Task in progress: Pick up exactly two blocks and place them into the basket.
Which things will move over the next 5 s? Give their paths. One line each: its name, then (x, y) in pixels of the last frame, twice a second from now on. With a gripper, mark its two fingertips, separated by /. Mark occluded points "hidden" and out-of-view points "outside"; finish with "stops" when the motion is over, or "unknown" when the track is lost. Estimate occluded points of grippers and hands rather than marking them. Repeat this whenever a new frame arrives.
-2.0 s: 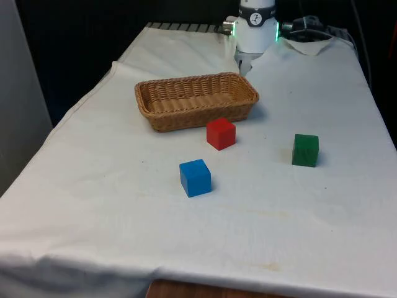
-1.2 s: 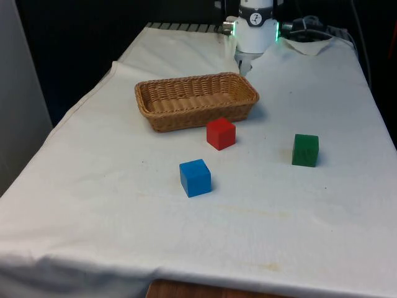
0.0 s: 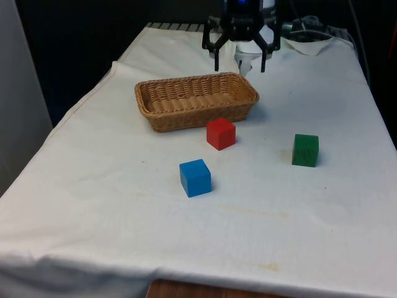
red block: (221, 133) (221, 133) (221, 133) (221, 133) (222, 131) (224, 123) (228, 106) (232, 88) (232, 74) (228, 72) (221, 80)
black two-finger gripper: (216, 71)/(262, 72) (211, 94)/(256, 98) (207, 111)/(250, 116) (204, 129)/(245, 133) (208, 133)/(239, 137) (211, 129)/(237, 132) (215, 112)/(241, 114) (219, 94)/(246, 96) (220, 79)/(246, 80) (216, 77)/(241, 79) (209, 85)/(232, 87)

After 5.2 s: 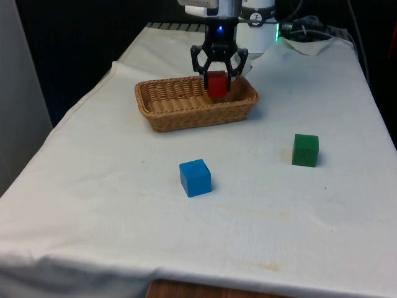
red block: (217, 84) (213, 94) stops
black two-finger gripper: (206, 89)/(228, 91) (199, 91)/(227, 94) (196, 85)/(233, 89) (205, 75)/(242, 78) (224, 71)/(264, 72) (242, 66)/(285, 66) (261, 64)/(306, 63) (281, 73)/(326, 72) (297, 87)/(343, 86) (288, 113)/(334, 113) (286, 133)/(332, 134)

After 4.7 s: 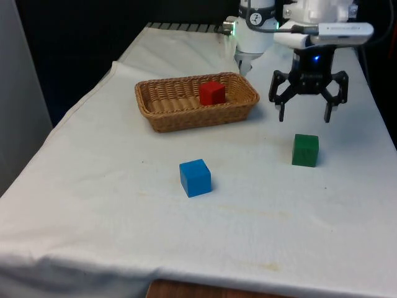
green block: (305, 150) (305, 150) (305, 150) (308, 150) (308, 145) (300, 122) (291, 98) (276, 83) (254, 79) (233, 77) (216, 77)
black two-finger gripper: (281, 121)/(327, 122) (290, 141)/(336, 142) (279, 147)/(324, 150) (287, 155)/(323, 157) (293, 157)/(321, 158) (285, 133)/(313, 133) (277, 108)/(304, 109) (262, 92)/(289, 94) (240, 88)/(267, 90) (220, 86)/(245, 88) (202, 85)/(227, 88)

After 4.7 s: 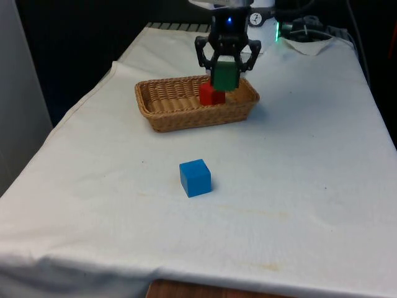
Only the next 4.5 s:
green block: (225, 76) (209, 77) (193, 77) (180, 79) (175, 89) (174, 97) (174, 100) stops
black two-finger gripper: (212, 85)/(237, 88) (196, 85)/(221, 88) (181, 86)/(205, 88) (167, 88)/(191, 91) (163, 96)/(186, 100) (161, 104)/(185, 107) (161, 98)/(192, 101) (163, 90)/(201, 93) (180, 76)/(220, 79) (195, 69)/(237, 72)

